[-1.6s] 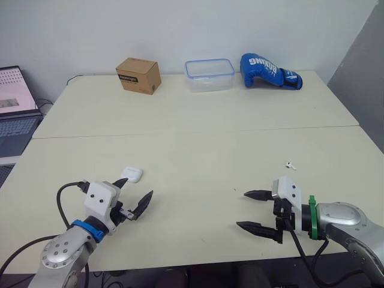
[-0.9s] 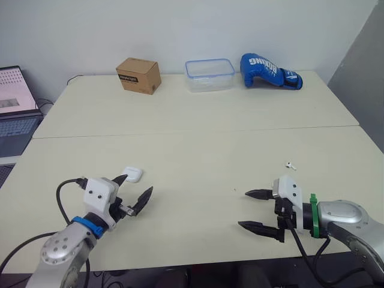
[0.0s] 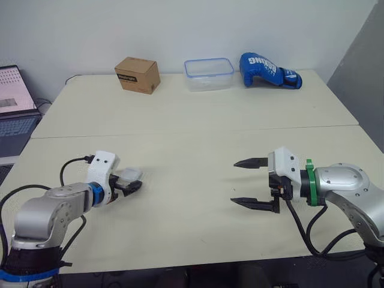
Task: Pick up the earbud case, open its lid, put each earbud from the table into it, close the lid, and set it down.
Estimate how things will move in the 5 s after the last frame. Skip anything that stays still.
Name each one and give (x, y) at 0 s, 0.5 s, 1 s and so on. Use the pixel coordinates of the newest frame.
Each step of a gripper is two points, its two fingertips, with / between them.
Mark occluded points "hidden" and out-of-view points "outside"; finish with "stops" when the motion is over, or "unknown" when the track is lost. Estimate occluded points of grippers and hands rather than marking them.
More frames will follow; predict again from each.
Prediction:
white earbud case: (132, 175) (132, 175) (142, 170) (168, 159) (193, 148) (205, 149) (214, 148) (216, 147) (215, 147) (211, 149) (217, 158)
left gripper: (118, 170)/(142, 182) (120, 171)/(142, 180) (133, 166)/(151, 176) (162, 152)/(175, 168) (191, 137)/(199, 160) (204, 137)/(209, 160) (215, 136)/(217, 160) (216, 134)/(219, 159) (216, 134)/(219, 161) (215, 135)/(220, 167) (202, 142)/(207, 171)
right gripper: (233, 165)/(230, 199) (232, 164)/(229, 198) (231, 161)/(226, 191) (229, 155)/(222, 176) (227, 148)/(217, 161) (218, 151)/(211, 157) (212, 153)/(206, 155) (212, 155)/(206, 158) (212, 154)/(209, 156) (210, 156)/(206, 158) (217, 160)/(214, 167)

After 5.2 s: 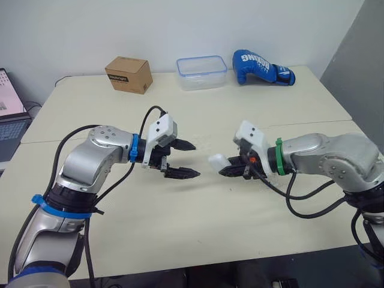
white earbud case: (220, 163) (213, 172) (212, 171) (211, 172) (211, 173) (210, 171) (210, 167) (211, 163) (212, 159) (211, 159) (208, 162)
left gripper: (196, 148)/(201, 174) (206, 157)/(209, 181) (206, 161)/(209, 179) (207, 165)/(209, 178) (207, 166)/(210, 177) (206, 165)/(209, 176) (205, 162)/(209, 173) (207, 159)/(211, 169) (208, 157)/(212, 166) (207, 156)/(211, 166) (204, 160)/(208, 170)
right gripper: (222, 162)/(218, 172) (217, 168)/(213, 181) (216, 167)/(213, 179) (215, 168)/(212, 181) (214, 169)/(211, 181) (216, 165)/(213, 179) (217, 160)/(214, 176) (218, 156)/(213, 171) (218, 151)/(212, 167) (216, 151)/(210, 167) (213, 151)/(209, 166)

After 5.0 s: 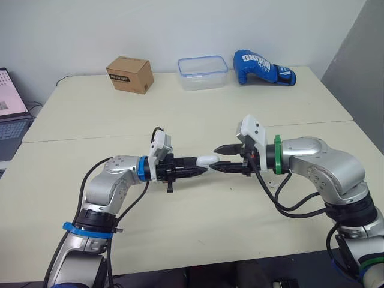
white earbud case: (208, 162) (206, 156) (206, 151) (207, 150) (208, 152) (208, 153) stops
left gripper: (204, 160)/(208, 170) (203, 156)/(207, 164) (202, 151)/(206, 160) (203, 150)/(208, 159) (204, 151)/(208, 161) (204, 152)/(208, 162) stops
right gripper: (213, 151)/(209, 166) (236, 146)/(232, 160) (257, 147)/(254, 161) (269, 169)/(268, 184) (268, 174)/(269, 188) (267, 179)/(268, 188) (273, 182)/(274, 188) (279, 183)/(280, 189) (282, 180)/(286, 196) stops

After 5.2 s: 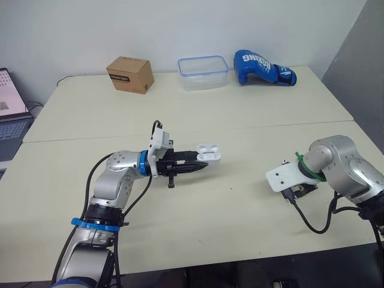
white earbud case: (208, 155) (209, 155) (209, 155) (209, 154) (209, 153) (208, 152) (207, 150) (208, 144) (209, 137) (214, 131) (214, 129)
white earbud: hidden hidden hidden hidden hidden hidden hidden (208, 136) (206, 133) (208, 127) (208, 127)
left gripper: (205, 155)/(209, 164) (205, 154)/(209, 164) (205, 154)/(209, 163) (206, 154)/(210, 163) (205, 153)/(210, 162) (204, 151)/(209, 160) (203, 149)/(208, 158) (205, 143)/(209, 152) (206, 138)/(211, 146) (209, 131)/(214, 140) (209, 130)/(214, 139)
right gripper: (281, 179)/(287, 197) (281, 182)/(285, 197) (281, 183)/(284, 196) (281, 185)/(284, 193) (273, 179)/(274, 184) (253, 160)/(252, 165) (232, 141)/(229, 145) (209, 134)/(204, 138) (208, 131)/(202, 136) (209, 126)/(203, 130) (210, 124)/(201, 129)

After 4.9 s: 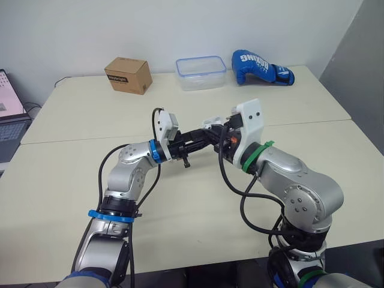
white earbud case: (214, 129) (214, 127) (210, 131) (203, 144) (203, 151) stops
white earbud: (208, 127) (209, 128) (205, 132) (197, 145) (197, 152) stops
white earbud: hidden hidden hidden (284, 163) hidden (284, 163) (284, 165) (279, 176) (275, 181) (274, 183) hidden
left gripper: (209, 130)/(214, 139) (209, 128)/(214, 137) (206, 131)/(211, 140) (198, 144)/(203, 154) (198, 150)/(203, 161) stops
right gripper: (209, 125)/(202, 130) (213, 119)/(196, 129) (231, 122)/(221, 139) (281, 133)/(271, 147) (282, 147)/(278, 164) (283, 153)/(279, 166) (282, 161)/(280, 167) (276, 173)/(276, 180) (272, 178)/(272, 185) (271, 174)/(274, 193) (271, 175)/(274, 194)

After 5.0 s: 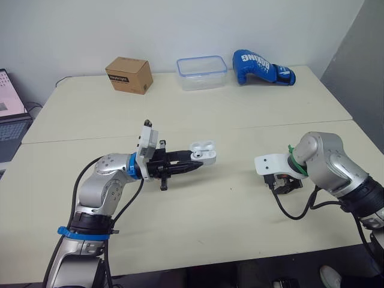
white earbud case: (203, 154) (203, 154) (205, 153) (205, 153) (203, 151) (201, 149) (204, 149) (206, 149) (206, 148) (205, 146) (206, 145)
white earbud: (197, 155) (197, 155) (199, 154) (200, 154) (198, 152) (196, 150) (199, 149) (201, 149) (201, 148) (200, 146) (201, 144)
white earbud: hidden hidden hidden hidden hidden (242, 168) (226, 146) (213, 135) (212, 139) stops
left gripper: (199, 153)/(203, 163) (199, 153)/(204, 163) (200, 152)/(205, 162) (200, 152)/(206, 162) (199, 151)/(204, 160) (197, 149)/(202, 158) (200, 148)/(205, 158) (202, 148)/(206, 157) (201, 147)/(206, 156) (201, 145)/(206, 154) (201, 144)/(207, 153)
right gripper: (271, 175)/(274, 194) (271, 177)/(272, 190) (269, 178)/(271, 189) (269, 182)/(270, 187) (255, 173)/(253, 179) (240, 165)/(237, 170) (226, 142)/(221, 148) (214, 130)/(208, 136) (213, 134)/(207, 140) (212, 135)/(207, 141) (218, 129)/(209, 139)

